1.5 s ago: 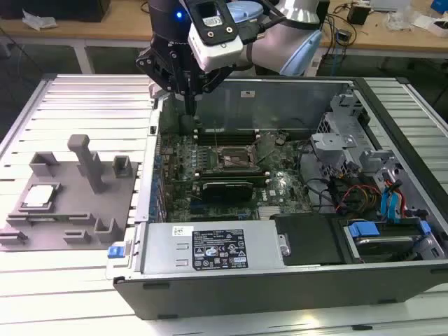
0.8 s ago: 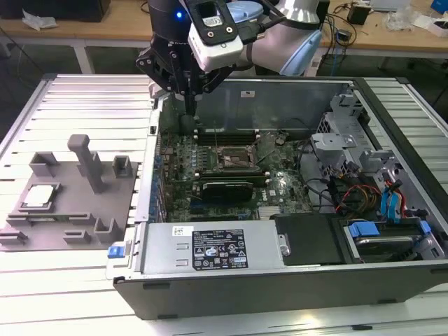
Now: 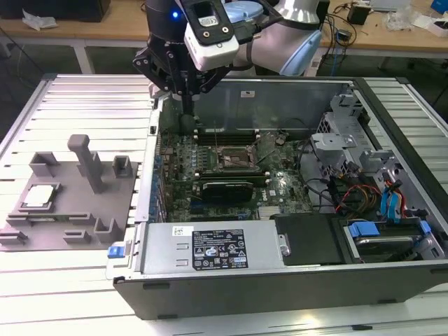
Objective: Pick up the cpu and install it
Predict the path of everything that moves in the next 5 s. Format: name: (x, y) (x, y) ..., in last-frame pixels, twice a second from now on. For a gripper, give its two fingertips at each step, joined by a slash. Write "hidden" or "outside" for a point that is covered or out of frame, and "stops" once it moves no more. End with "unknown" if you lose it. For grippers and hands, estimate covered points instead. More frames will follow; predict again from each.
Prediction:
gripper: (191, 114)/(191, 114) (187, 114)/(187, 114) (185, 114)/(185, 114) (182, 114)/(181, 114) (177, 114)/(176, 114) (170, 114)/(170, 114) (163, 114)/(163, 114) (155, 114)/(155, 114) (147, 114)/(147, 114) (142, 114)/(141, 114) (136, 115)/(135, 115)

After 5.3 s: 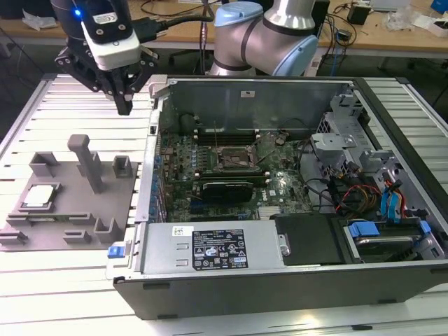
gripper: (131, 115)/(131, 115) (116, 115)/(116, 115) (108, 115)/(108, 115) (100, 115)/(100, 115) (91, 115)/(91, 115) (81, 115)/(81, 115) (74, 115)/(73, 115) (67, 117)/(67, 117) (59, 120)/(58, 120) (53, 124)/(52, 124) (47, 129)/(47, 129)

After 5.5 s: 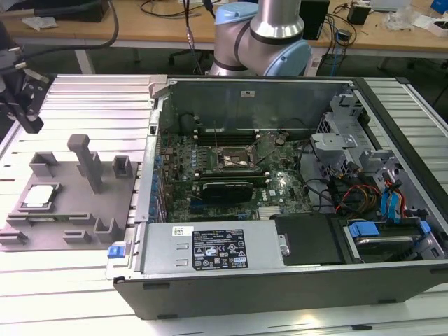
gripper: (41, 134)/(40, 134) (34, 143)/(34, 143) (33, 148)/(33, 148) (33, 148)/(33, 148) (33, 148)/(33, 148) (31, 148)/(31, 148) (27, 149)/(27, 149) (25, 150)/(25, 150) (26, 156)/(26, 156) (27, 163)/(27, 163) (28, 167)/(28, 167)

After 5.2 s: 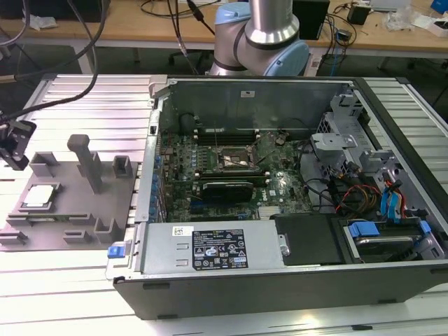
gripper: (28, 169)/(28, 169) (28, 173)/(28, 173) (30, 177)/(30, 177) (32, 181)/(32, 181) (35, 185)/(35, 185) (38, 189)/(37, 189) (39, 191)/(39, 191) (39, 191)/(39, 191) (40, 192)/(37, 191) (47, 192)/(30, 191) (53, 191)/(22, 189)

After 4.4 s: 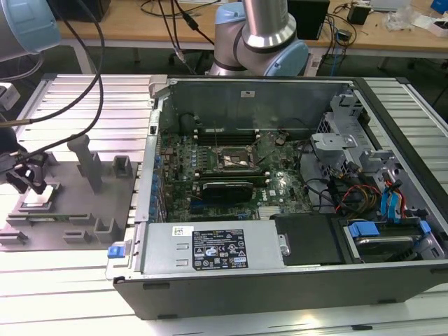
gripper: (45, 192)/(32, 191) (51, 191)/(25, 190) (55, 190)/(20, 189) (57, 193)/(22, 192) (57, 197)/(23, 195) (59, 197)/(24, 197) (61, 198)/(27, 198) (63, 198)/(28, 198) stops

